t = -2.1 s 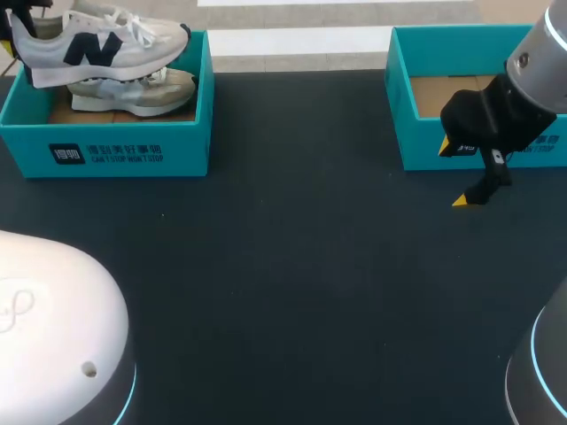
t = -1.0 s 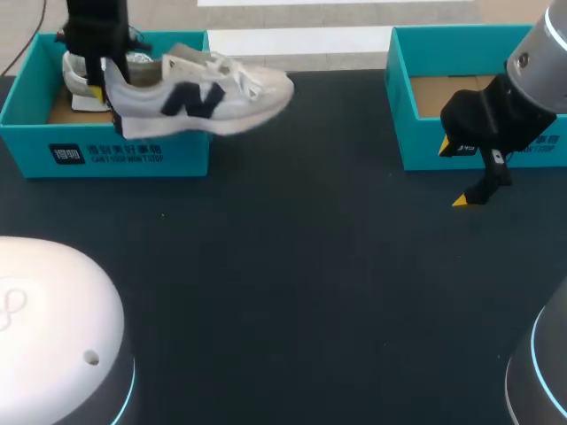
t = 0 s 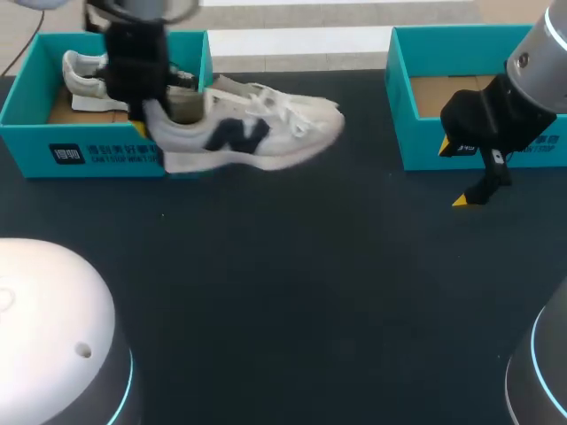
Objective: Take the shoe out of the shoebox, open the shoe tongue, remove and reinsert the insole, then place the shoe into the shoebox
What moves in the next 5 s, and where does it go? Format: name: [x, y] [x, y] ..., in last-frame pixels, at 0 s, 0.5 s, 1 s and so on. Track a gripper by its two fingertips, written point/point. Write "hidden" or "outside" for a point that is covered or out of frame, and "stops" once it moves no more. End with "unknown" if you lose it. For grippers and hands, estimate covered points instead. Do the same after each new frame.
white sneaker with black logo: [242, 126] [301, 165] [336, 186] [343, 207] [334, 237] [323, 256] [320, 262] stops
black insole with white logo: hidden [327, 187] [338, 193] [345, 212] [336, 241] [325, 261] [323, 267] stops
robot's left gripper: [160, 140]/[150, 139] [218, 169]/[208, 167] [255, 193]/[246, 191] [256, 198]/[246, 195] [253, 241]/[244, 239] [247, 256]/[238, 255] [241, 266]/[232, 265] [266, 259]/[226, 255] [263, 232]/[214, 244] [245, 228]/[201, 255] [201, 223]/[166, 261]

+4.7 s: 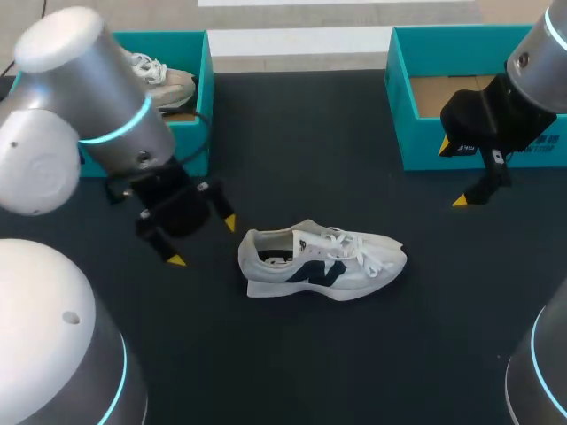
robot's left gripper: [225, 232]/[184, 263] [192, 222]/[162, 265] [159, 212]/[150, 259] [152, 206]/[157, 254] [156, 221]/[160, 264] [162, 220]/[163, 262] [191, 222]/[190, 265] [209, 239]/[208, 280] [219, 242]/[217, 281] [233, 239]/[231, 280] [251, 241]/[250, 281]

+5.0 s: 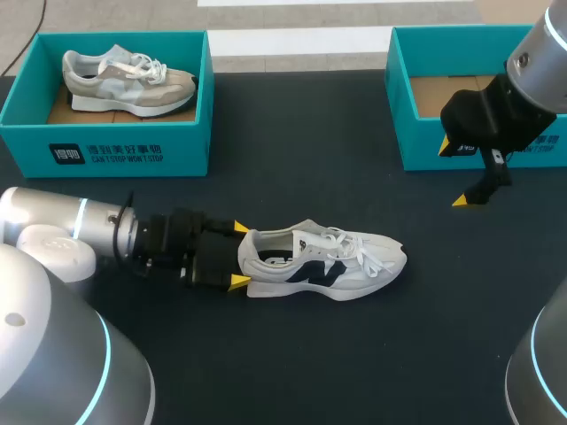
robot's left gripper: [251, 241]/[250, 281] [275, 244]/[272, 283] [280, 254]/[281, 293] stops
robot's right gripper: [457, 207]/[444, 162] [457, 207]/[444, 162] [457, 207]/[444, 162] [457, 207]/[444, 162] [457, 207]/[444, 162] [456, 207]/[444, 163] [403, 224]/[418, 183] [378, 222]/[410, 192] [338, 218]/[385, 202] [310, 234]/[360, 223] [297, 233]/[348, 224]

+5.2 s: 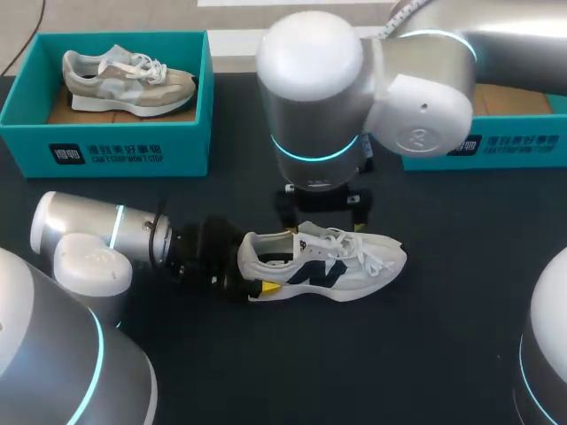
robot's right gripper: [299, 233]/[350, 231] [286, 244]/[335, 238] [294, 253]/[340, 244] [323, 245]/[340, 240] [340, 229]/[341, 228] [371, 219]/[372, 219] [382, 236]/[390, 235] [354, 223]/[397, 217] [317, 205]/[365, 186] [287, 220]/[324, 181] [294, 231]/[308, 181]

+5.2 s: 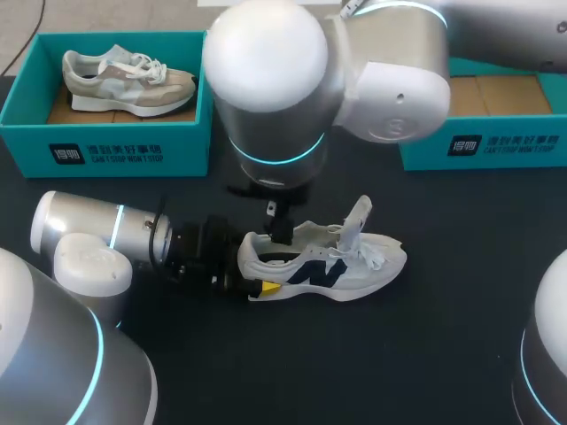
black insole with white logo: [323, 269] [323, 269] [323, 269] [323, 269] [323, 269] [323, 269] [323, 267] [323, 260] [322, 248] [317, 240] [307, 246]
robot's right gripper: [287, 237]/[298, 187] [299, 236]/[299, 221] [299, 246]/[299, 246] [307, 253]/[307, 253] [312, 261]/[310, 254] [311, 267]/[309, 253] [311, 270]/[311, 269] [315, 249]/[315, 249] [314, 227]/[314, 227] [313, 221]/[313, 221] [301, 230]/[301, 230]

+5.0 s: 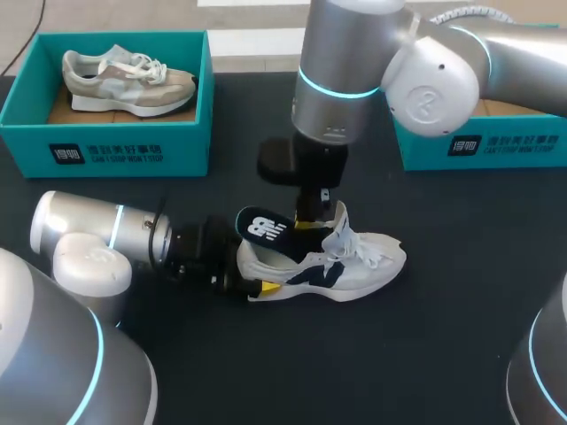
black insole with white logo: [307, 246] [295, 243] [290, 240] [289, 239] [289, 239] [289, 239] [288, 240] stops
robot's right gripper: [301, 230]/[301, 230] [285, 231]/[285, 231] [283, 227]/[284, 221] [287, 231]/[294, 209] [277, 227]/[286, 207] [287, 220]/[289, 213] [280, 230]/[281, 223] [271, 236]/[271, 230] [268, 241]/[266, 234] [264, 247]/[262, 242] [258, 246]/[258, 245]

